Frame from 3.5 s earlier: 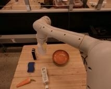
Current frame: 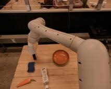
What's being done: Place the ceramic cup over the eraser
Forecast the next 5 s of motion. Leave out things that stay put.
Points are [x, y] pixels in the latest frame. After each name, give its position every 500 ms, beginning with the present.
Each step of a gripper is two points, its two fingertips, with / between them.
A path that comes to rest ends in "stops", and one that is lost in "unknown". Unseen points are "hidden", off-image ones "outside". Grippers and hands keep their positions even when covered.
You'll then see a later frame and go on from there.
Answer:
white ceramic cup: [32, 49] [32, 50] [32, 47] [33, 46] [33, 48] [33, 49] [33, 50] [33, 51] [33, 52] stops
robot's right gripper: [32, 46]/[30, 44] [32, 48]/[30, 46] [32, 45]/[30, 43] [33, 44]/[31, 42] [32, 46]/[31, 44] [32, 47]/[31, 45] [32, 48]/[31, 46] [33, 49]/[31, 47] [33, 49]/[31, 47] [33, 50]/[31, 48] [34, 50]/[31, 47]

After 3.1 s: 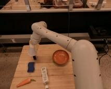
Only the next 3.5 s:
white ceramic cup: [33, 51] [33, 51] [33, 52] [33, 52] [33, 52] [33, 52] [34, 53] [35, 55]
robot's right gripper: [32, 48]/[31, 46] [33, 49]/[31, 47] [33, 49]/[31, 47] [33, 50]/[31, 48] [34, 51]/[31, 47] [36, 52]/[29, 46] stops

